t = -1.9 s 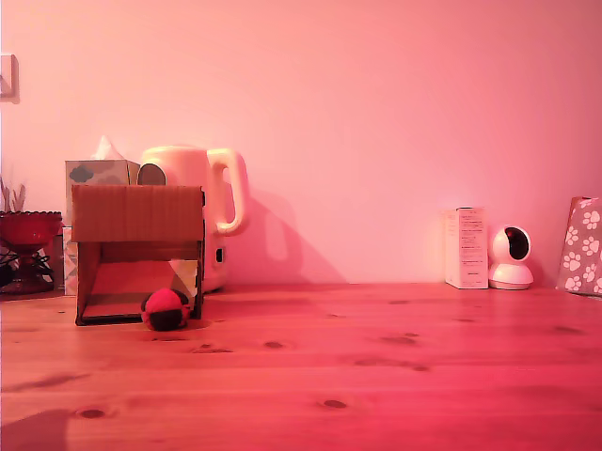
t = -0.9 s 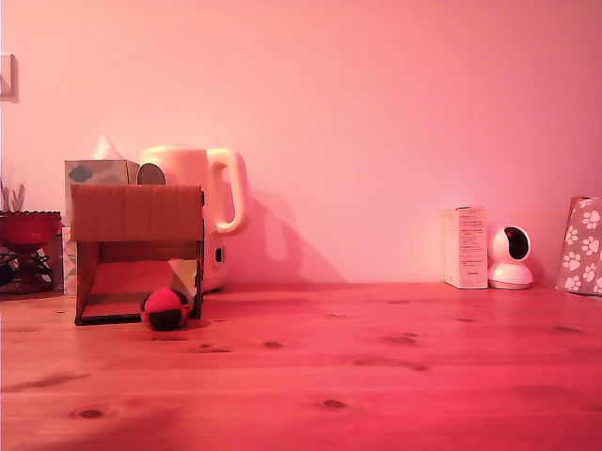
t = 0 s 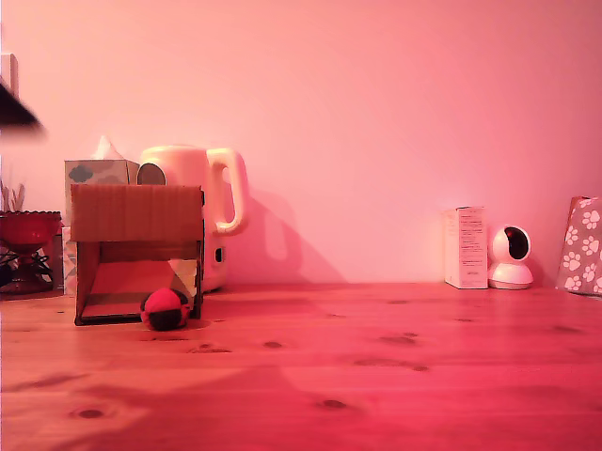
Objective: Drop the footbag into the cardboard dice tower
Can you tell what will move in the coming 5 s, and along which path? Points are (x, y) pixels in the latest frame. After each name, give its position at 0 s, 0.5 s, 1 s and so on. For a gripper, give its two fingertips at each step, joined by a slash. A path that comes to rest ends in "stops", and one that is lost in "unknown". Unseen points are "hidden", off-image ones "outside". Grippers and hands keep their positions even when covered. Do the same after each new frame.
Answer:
red and black footbag: (166, 310) (166, 310) (166, 310) (166, 310) (166, 310) (166, 310) (166, 310) (161, 304) (149, 255) (145, 142) (152, 110)
black robot gripper: (43, 133)/(46, 130) (104, 213)/(108, 208) (112, 259)/(159, 249) (123, 280)/(178, 272) (141, 298)/(191, 292) (151, 303)/(192, 299) (172, 304)/(189, 302) (165, 297)/(184, 296) (152, 245)/(175, 250) (145, 133)/(167, 136) (150, 102)/(171, 104)

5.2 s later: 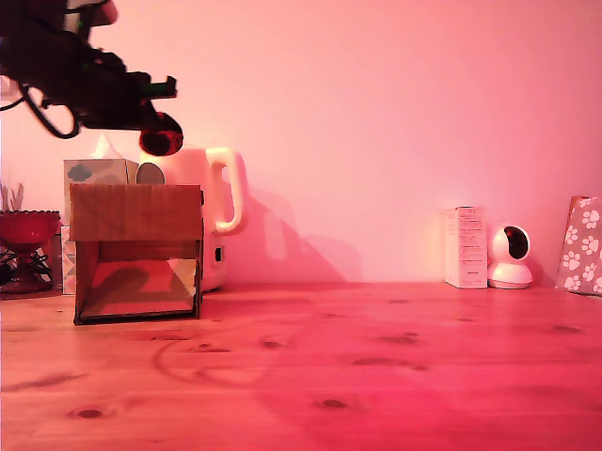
red and black footbag: (161, 134) (154, 198) (147, 263) (142, 314) stops
black robot gripper: (160, 128)/(178, 130) (148, 137)/(174, 138) (136, 147)/(171, 147) (127, 153)/(164, 152) (125, 145)/(144, 143) (122, 151)/(125, 147) (108, 213)/(112, 208) (100, 232)/(126, 224) (101, 258)/(152, 251) (112, 290)/(168, 287) (119, 307)/(175, 307)

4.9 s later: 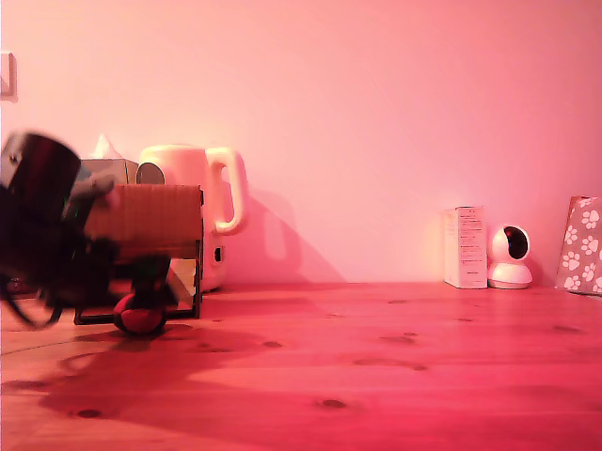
red and black footbag: (142, 314) (140, 314) (136, 217) (132, 120) (139, 101) (147, 116) (150, 190) (152, 263) (153, 307) stops
black robot gripper: (121, 303)/(178, 304) (149, 313)/(166, 309) (144, 216)/(162, 213) (140, 119)/(158, 117) (141, 98)/(161, 98) (143, 101)/(165, 102) (144, 123)/(168, 123) (145, 144)/(171, 143) (155, 140)/(164, 138) (159, 143)/(163, 140) (143, 188)/(147, 184)

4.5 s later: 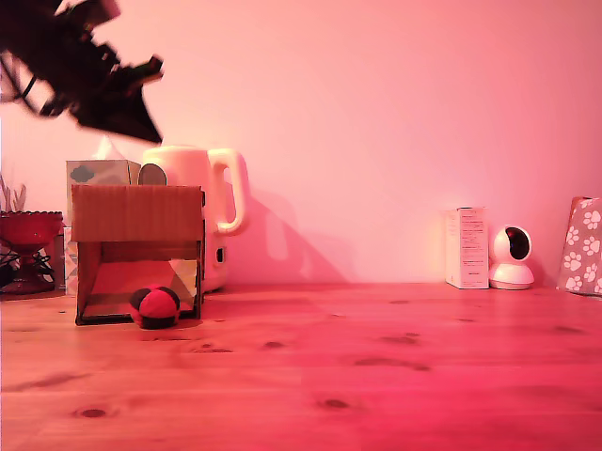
red and black footbag: (153, 307) (153, 307) (153, 307) (153, 307) (153, 307) (153, 307) (153, 307) (153, 307) (154, 307) (149, 287) (133, 237)
black robot gripper: (159, 143)/(163, 140) (143, 188)/(147, 184) (126, 233)/(131, 229) (115, 260)/(130, 255) (110, 258)/(151, 254) (118, 257)/(172, 252) (127, 283)/(180, 281) (129, 304)/(182, 301) (148, 305)/(179, 302) (152, 282)/(172, 280) (138, 229)/(159, 229)

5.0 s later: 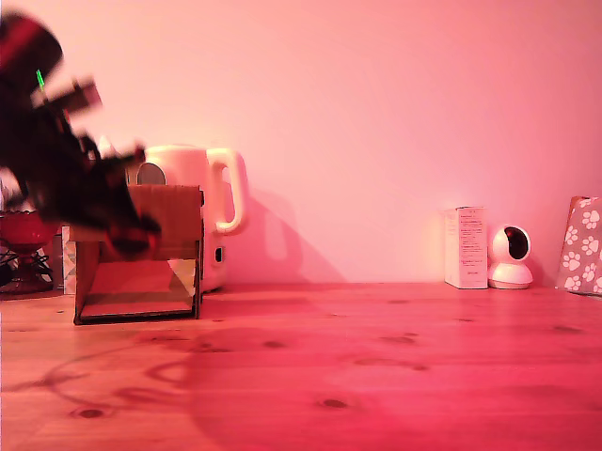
red and black footbag: (133, 237) (142, 191) (151, 144) (156, 130) (157, 209) (158, 308) stops
black robot gripper: (138, 229)/(159, 229) (145, 186)/(165, 186) (151, 143)/(171, 142) (156, 130)/(174, 130) (148, 149)/(177, 149) (141, 148)/(179, 147) (167, 137)/(174, 133) (172, 147)/(176, 143) (150, 181)/(155, 176) (120, 249)/(124, 244) (125, 242)/(130, 237)

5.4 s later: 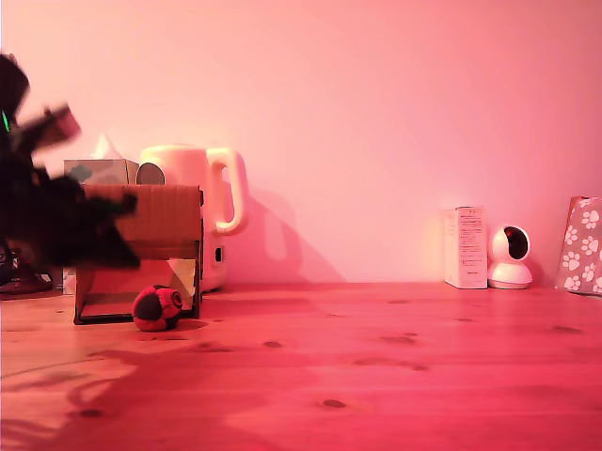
red and black footbag: (158, 308) (158, 308) (158, 308) (157, 308) (156, 309) (152, 298) (141, 230) (144, 132) (135, 114) (142, 110) (152, 137)
black robot gripper: (136, 268)/(141, 263) (135, 274)/(158, 268) (131, 274)/(177, 267) (135, 290)/(189, 286) (147, 305)/(185, 301) (155, 299)/(174, 294) (146, 227)/(167, 229) (149, 133)/(169, 136) (138, 114)/(156, 115) (144, 112)/(161, 112) (156, 138)/(172, 138)

